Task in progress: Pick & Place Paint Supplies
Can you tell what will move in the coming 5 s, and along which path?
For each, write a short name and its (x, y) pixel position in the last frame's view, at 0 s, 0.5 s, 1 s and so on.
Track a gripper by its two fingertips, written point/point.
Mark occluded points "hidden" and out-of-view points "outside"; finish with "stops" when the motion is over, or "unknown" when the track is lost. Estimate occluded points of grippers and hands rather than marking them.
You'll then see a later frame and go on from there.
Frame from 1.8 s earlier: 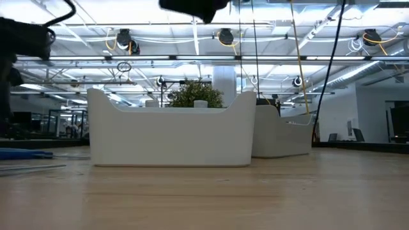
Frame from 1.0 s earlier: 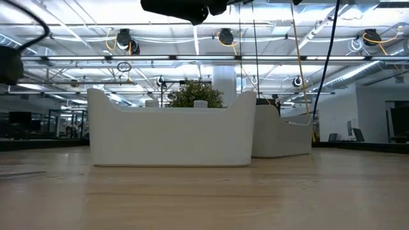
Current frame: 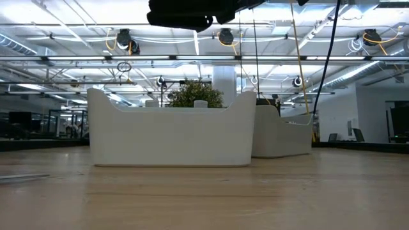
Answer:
blue-handled scissors: hidden (4, 167) (40, 171) (40, 171) (42, 171) (45, 171) (59, 153) (93, 109) (127, 64) (183, 88) hidden
yellow-handled scissors: (8, 178) (8, 180) (9, 185) (9, 185) (9, 185) (9, 185) (9, 187) (8, 190) (8, 194) stops
robot's left gripper: outside outside outside (70, 29)/(69, 28) (100, 41)/(98, 39) (95, 41)/(92, 38) (96, 39)/(92, 35) (102, 20)/(98, 14) outside outside outside
robot's right gripper: (138, 10)/(141, 21) outside/(139, 12) outside (10, 81)/(61, 87) (14, 204)/(88, 179) (62, 211)/(99, 194) (86, 213)/(89, 211) (60, 88)/(64, 89) (171, 70)/(173, 70) (217, 86)/(218, 86) (200, 83)/(216, 80)

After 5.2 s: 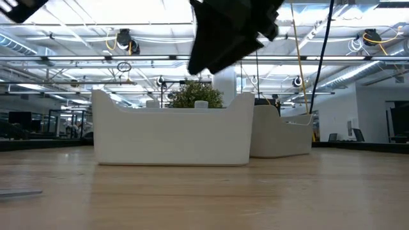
yellow-handled scissors: (8, 194) (8, 194) (10, 184) (13, 175) hidden hidden (10, 172) (12, 175) (13, 176) (13, 172) (28, 178)
robot's right gripper: (187, 77)/(207, 75) outside/(142, 4) outside outside/(44, 14) outside/(52, 37) outside/(55, 42) outside/(55, 42) outside/(52, 40) outside/(34, 92) outside/(28, 76) outside/(32, 80)

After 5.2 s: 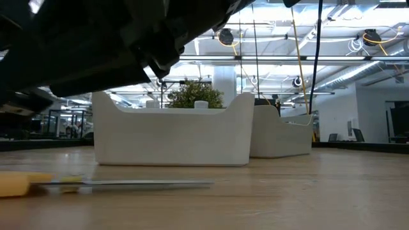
yellow-handled scissors: (38, 183) (105, 172) (105, 172) (105, 172) (108, 172) (97, 112) (130, 39) (167, 92) (180, 110) stops
robot's left gripper: outside (60, 126)/(59, 126) outside outside outside outside outside outside outside outside outside
robot's right gripper: outside/(40, 91) outside/(54, 109) (91, 162)/(116, 148) (125, 217)/(142, 197) outside/(146, 221) (97, 130)/(106, 130) (99, 31)/(108, 40) (164, 87)/(169, 88) (158, 103)/(176, 109) outside/(176, 35) (216, 5)/(223, 32)

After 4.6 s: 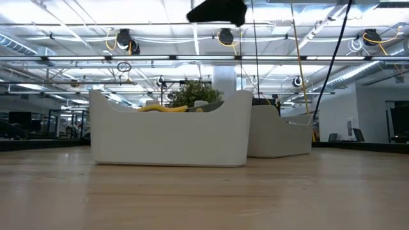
robot's left gripper: outside outside (57, 7)/(52, 4) (82, 35)/(79, 33) (92, 54)/(90, 52) stops
robot's right gripper: outside/(182, 23) (238, 13)/(240, 38) (317, 2)/(300, 37) (332, 16)/(311, 43) (342, 30)/(321, 47) (375, 37)/(335, 55) (376, 20)/(335, 43) (376, 17)/(335, 41) stops

